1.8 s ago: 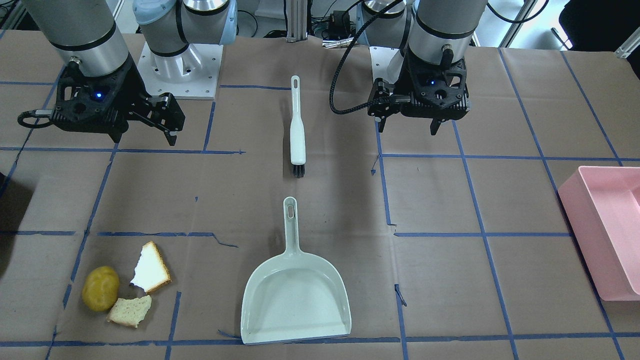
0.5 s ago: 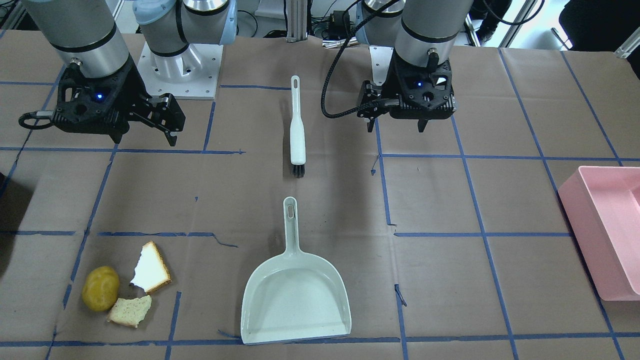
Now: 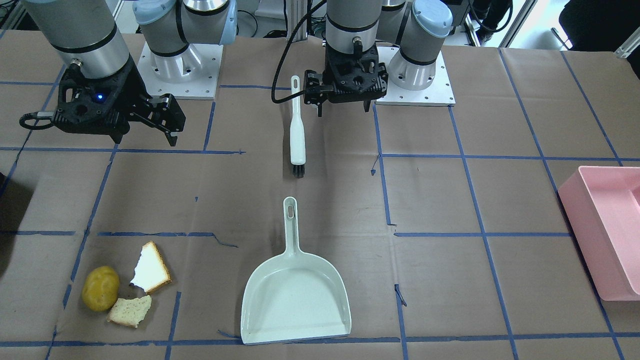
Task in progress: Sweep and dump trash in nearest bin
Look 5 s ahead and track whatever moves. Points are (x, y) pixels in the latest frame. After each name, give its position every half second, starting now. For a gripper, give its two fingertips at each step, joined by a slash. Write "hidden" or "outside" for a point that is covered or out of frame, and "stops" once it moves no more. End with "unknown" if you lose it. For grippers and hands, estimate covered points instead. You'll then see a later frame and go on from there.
robot's left gripper: (364, 109)/(321, 114) (328, 88)/(289, 92) (327, 86)/(293, 90) (330, 87)/(297, 90) (323, 89)/(290, 91) (303, 102)/(271, 102) (312, 99)/(281, 100) (315, 100)/(286, 105) (314, 102)/(285, 105) (309, 101)/(283, 102) (305, 100)/(283, 100)

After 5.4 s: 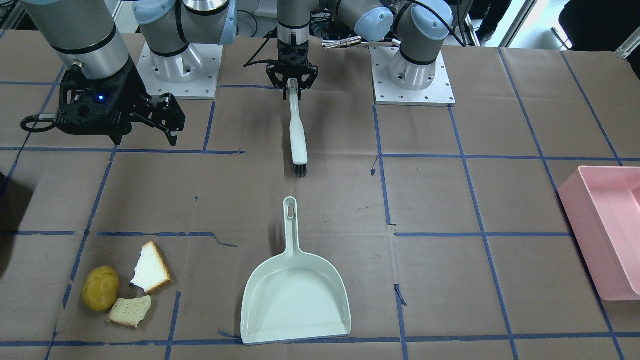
white hand brush: (297, 131) (289, 126) (288, 124) (303, 130) (318, 135) (339, 145) (372, 164) (402, 180) (411, 182) (420, 183) (423, 184)
robot's left gripper: (299, 99)/(285, 99) (290, 93)/(282, 92) (293, 90)/(284, 90) (308, 89)/(298, 88) (315, 92)/(305, 92) (338, 103)/(327, 103) (373, 118)/(361, 118) (407, 129)/(395, 129) (427, 131)/(415, 131) stops
robot's right gripper: (173, 142)/(123, 141) (174, 142)/(124, 141) (174, 142)/(123, 141) (173, 142)/(123, 141) (174, 142)/(123, 140) (173, 141)/(123, 140) (175, 145)/(124, 144) (191, 157)/(140, 158) (233, 175)/(182, 179) (288, 192)/(241, 197) (321, 199)/(277, 202)

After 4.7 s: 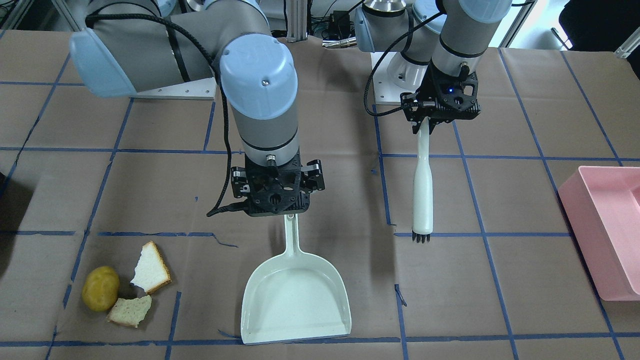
pale green dustpan: (295, 288) (295, 288) (295, 288) (295, 288) (295, 288) (295, 288) (295, 288) (295, 288) (293, 290) (285, 297) (278, 304)
robot's right gripper: (303, 196)/(257, 199) (322, 201)/(278, 204) (317, 211)/(275, 213) (321, 234)/(280, 237) (314, 239)/(275, 241) (310, 241)/(272, 241) (309, 240)/(272, 238) (305, 241)/(276, 239) (297, 241)/(282, 241) (295, 243)/(281, 242) (293, 245)/(278, 245)

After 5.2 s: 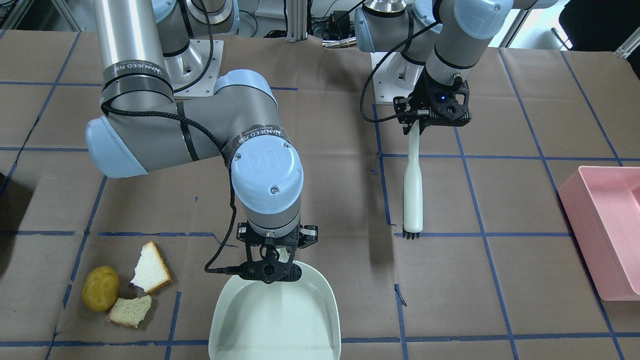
white hand brush: (413, 184) (411, 184) (406, 185) (394, 187) (364, 193) (333, 199) (291, 216) (244, 235) (216, 248) (190, 260) (168, 266)
pale green dustpan: (275, 307) (236, 301) (180, 292) (125, 283) (75, 271) (26, 259) (13, 263) (10, 273) (18, 277) (27, 282) (34, 284)
robot's left gripper: (417, 132)/(406, 132) (416, 133)/(405, 132) (415, 133)/(404, 132) (405, 133)/(394, 132) (386, 131)/(375, 130) (346, 142)/(335, 141) (301, 151)/(290, 151) (256, 176)/(244, 176) (202, 198)/(190, 199) (192, 209)/(181, 210) (180, 209)/(169, 210)
robot's right gripper: (288, 245)/(272, 244) (251, 240)/(234, 241) (179, 232)/(161, 237) (98, 230)/(80, 240) (7, 224)/outside outside outside outside outside outside outside

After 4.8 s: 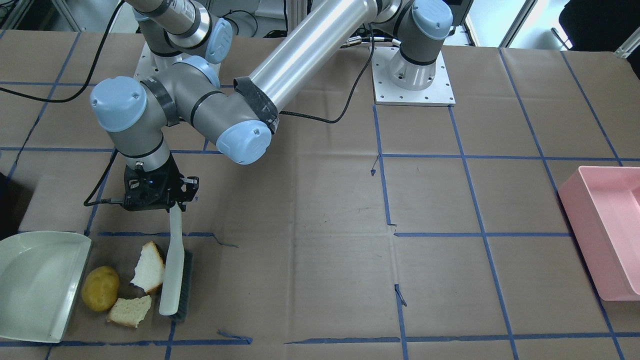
white hand brush: (175, 267) (157, 263) (139, 260) (116, 254) (87, 246) (58, 238) (65, 240) (95, 254) (131, 271) (138, 276) (119, 274)
pale green dustpan: (33, 284) (37, 284) (40, 283) (44, 283) (46, 282) (49, 281) stops
yellow potato: (101, 288) (97, 289) (92, 290) (83, 288) (70, 284) (58, 281) stops
triangular white bread slice: (149, 268) (135, 264) (121, 259) (108, 256) (96, 254) (84, 251) stops
small beige bread piece: (130, 311) (122, 313) (114, 316) (109, 316) (107, 313) (104, 311) (106, 310) (107, 310) (108, 310) (107, 310) (95, 311)
robot's left gripper: (184, 210)/(173, 211) (176, 209)/(165, 210) (153, 205)/(141, 206) (130, 196)/(117, 196) (104, 180)/(91, 178) (79, 171)/(65, 169) (78, 172)/(65, 170) (110, 187)/(97, 186) (145, 210)/(133, 210) (158, 218)/(146, 218) (157, 216)/(146, 215)

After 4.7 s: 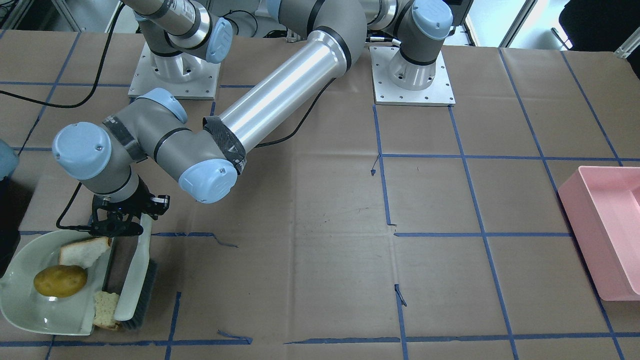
white hand brush: (137, 277) (110, 272) (84, 267) (67, 260) (79, 247) (90, 234) (104, 225) (128, 231) (168, 216) (211, 197) (254, 179)
yellow potato: (60, 281) (54, 281) (48, 280) (44, 280) (44, 280) (45, 279) (46, 279) (49, 279) (47, 276) (43, 272) (40, 268)
small beige bread piece: (106, 310) (89, 311) (72, 313) (62, 312) (71, 302) (81, 293) (90, 286) (94, 286) (92, 283) (89, 279) (86, 276)
robot's left gripper: (157, 218)/(145, 218) (156, 215)/(145, 214) (125, 205)/(113, 204) (92, 193)/(78, 190) (95, 186)/(82, 184) (118, 168)/(106, 167) (123, 159)/(111, 158) (147, 170)/(135, 169) (170, 181)/(158, 181) (218, 156)/(206, 156) (261, 124)/(250, 124)
robot's right gripper: outside outside outside outside outside outside outside (3, 267)/outside (6, 267)/outside (10, 268)/(3, 282) outside

